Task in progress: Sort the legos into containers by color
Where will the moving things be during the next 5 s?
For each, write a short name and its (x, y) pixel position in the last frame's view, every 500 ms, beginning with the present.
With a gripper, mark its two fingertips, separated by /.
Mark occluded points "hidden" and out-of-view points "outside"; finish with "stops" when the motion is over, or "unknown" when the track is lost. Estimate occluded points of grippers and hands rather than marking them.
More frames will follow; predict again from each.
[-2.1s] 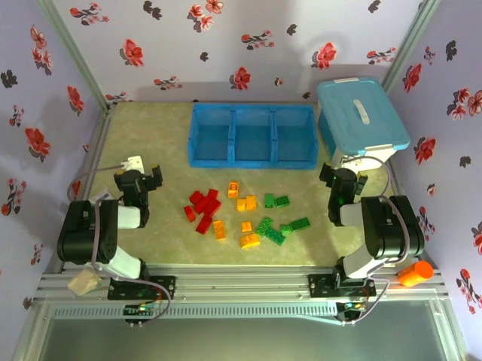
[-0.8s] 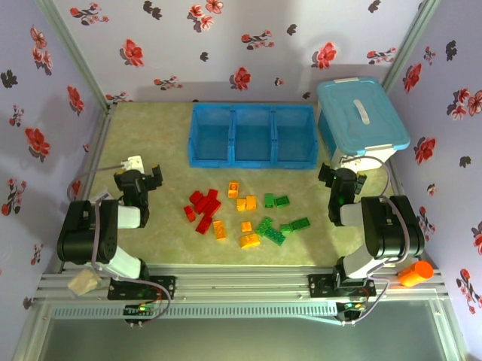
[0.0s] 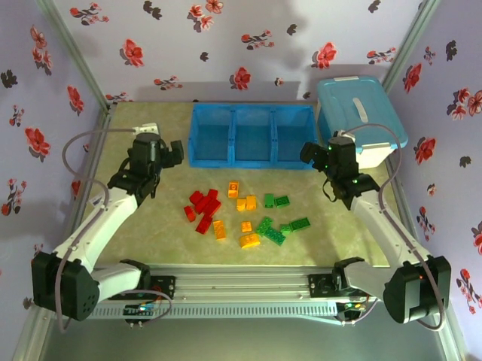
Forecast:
red lego brick: (190, 214) (190, 214) (190, 214) hidden hidden hidden (200, 132) (204, 136) (207, 140) stops
robot's left gripper: (145, 148)/(174, 143) (160, 182)/(181, 178) (180, 200)/(198, 197) (182, 211)/(193, 209) (182, 203)/(188, 202) (191, 141)/(197, 139) (196, 128)/(201, 127) (191, 124)/(207, 121) (178, 142)/(194, 138) (180, 184)/(194, 182) (189, 192)/(201, 190)
robot's right gripper: (309, 148)/(334, 158) (301, 167)/(327, 174) (290, 176)/(314, 180) (289, 178)/(313, 182) (293, 176)/(317, 180) (296, 174)/(320, 180) (297, 176)/(321, 182) (297, 177)/(321, 182) (295, 180)/(319, 185) (280, 184)/(303, 185) (277, 185)/(301, 186)

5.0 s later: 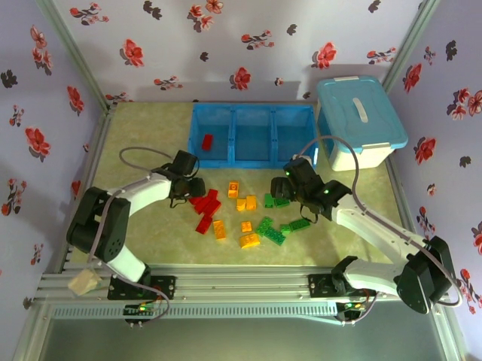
rounded red lego brick: (196, 198) (197, 200) (197, 205) hidden hidden hidden (207, 146) (210, 151) stops
red lego brick: (202, 205) (206, 207) (207, 214) (207, 214) (207, 214) (207, 214) (207, 214) (207, 214) (207, 214) (207, 214) hidden
red lego brick: (212, 208) (216, 210) (227, 217) (227, 217) (227, 217) (227, 217) (227, 217) (227, 217) hidden hidden hidden
robot's left gripper: (188, 192)/(201, 190) (197, 195)/(207, 193) (192, 193)/(206, 191) (189, 206)/(204, 205) (193, 199)/(200, 198) (199, 140)/(206, 139) (195, 131)/(210, 129) (170, 175)/(187, 172) (167, 208)/(183, 203) (167, 212)/(183, 207) (165, 212)/(181, 207)
robot's right gripper: (277, 185)/(301, 186) (276, 184)/(299, 186) (277, 185)/(299, 186) (276, 185)/(299, 186) (278, 186)/(301, 187) (273, 188)/(296, 190) (269, 191)/(292, 191) (239, 199)/(261, 192) (223, 219)/(240, 209) (217, 237)/(232, 228) (220, 231)/(226, 228)

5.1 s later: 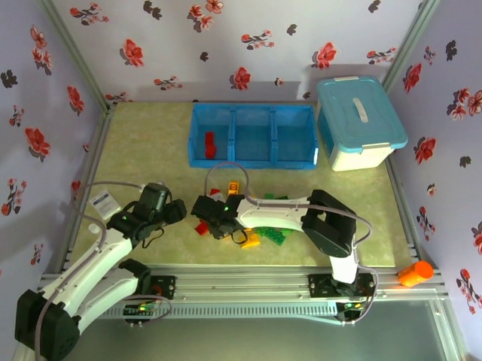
long yellow lego brick: (223, 232) hidden (294, 144) (290, 145) (287, 142) (285, 138) stops
rounded yellow lego brick: (250, 241) (250, 241) (250, 241) (250, 241) (250, 241) (250, 241) (250, 241) (249, 241) (250, 239) (250, 238) (252, 226)
robot's left gripper: (165, 212)/(181, 207) (170, 211)/(186, 208) (179, 212)/(195, 210) (190, 214)/(206, 214) (215, 216)/(231, 221) (241, 225)/(254, 236) (246, 229)/(257, 241) (247, 232)/(258, 244) (242, 235)/(253, 247) (243, 237)/(252, 248) (245, 235)/(250, 241)
robot's right gripper: (220, 229)/(226, 226) (250, 168)/(258, 166) (282, 147)/(290, 147) (291, 139)/(306, 141) (281, 149)/(302, 151) (288, 168)/(311, 172) (293, 176)/(315, 180) stops

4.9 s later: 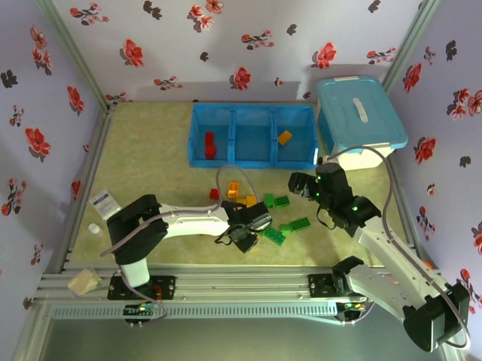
rounded yellow lego brick: (249, 238) (261, 178) (280, 138) (289, 133) hidden (288, 145) stops
robot's left gripper: (244, 237)/(249, 243) (256, 185)/(263, 189) (276, 145)/(283, 147) (284, 140)/(291, 142) (278, 134)/(294, 138) (235, 147)/(252, 151) (189, 180)/(207, 181) (170, 188)/(189, 186) stops
robot's right gripper: (295, 178)/(316, 183) (302, 180)/(324, 187) (313, 184)/(337, 192) (312, 187)/(335, 195) (307, 188)/(330, 196) (287, 191)/(308, 195) (252, 180)/(272, 181) (229, 185)/(248, 185) (230, 190)/(245, 190) (239, 190)/(247, 190) (282, 161)/(290, 163)

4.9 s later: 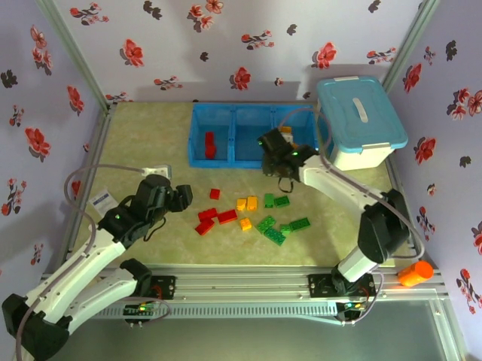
robot's left gripper: (168, 190)/(187, 188) (171, 191)/(189, 189) (174, 193)/(192, 191) (190, 199)/(207, 200) (218, 198)/(235, 203) (230, 196)/(245, 202) (233, 201)/(245, 206) (237, 203)/(244, 206) (240, 199)/(246, 202) (244, 191)/(251, 193) (264, 162)/(271, 165)
robot's right gripper: (270, 166)/(279, 167) (298, 154)/(306, 156) (293, 144)/(304, 146) (287, 149)/(303, 153) (281, 165)/(297, 170) (285, 181)/(301, 186) (288, 186)/(304, 192) (289, 187)/(304, 192) (290, 188)/(305, 194) (294, 186)/(309, 192) (311, 189)/(326, 197)

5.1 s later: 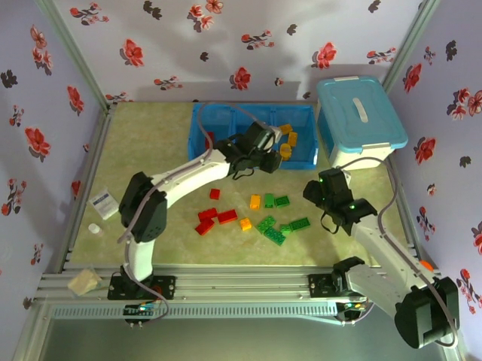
yellow lego brick: (255, 202) (255, 202) (255, 202) (255, 202) (255, 202) (255, 202) (255, 202) hidden hidden hidden (305, 152)
robot's left gripper: (270, 158)/(276, 160) (288, 145)/(294, 147) (278, 128)/(293, 131) (260, 134)/(276, 137) (218, 169)/(234, 172) (186, 199)/(202, 199) (182, 206)/(198, 205) stops
robot's right gripper: (312, 189)/(327, 197) (313, 189)/(329, 197) (312, 190)/(328, 198) (306, 192)/(322, 200) (280, 195)/(297, 198) (255, 193)/(271, 194) (248, 197)/(261, 197) (247, 203)/(259, 202) (253, 190)/(261, 190) (300, 159)/(308, 161) (303, 145)/(311, 147)

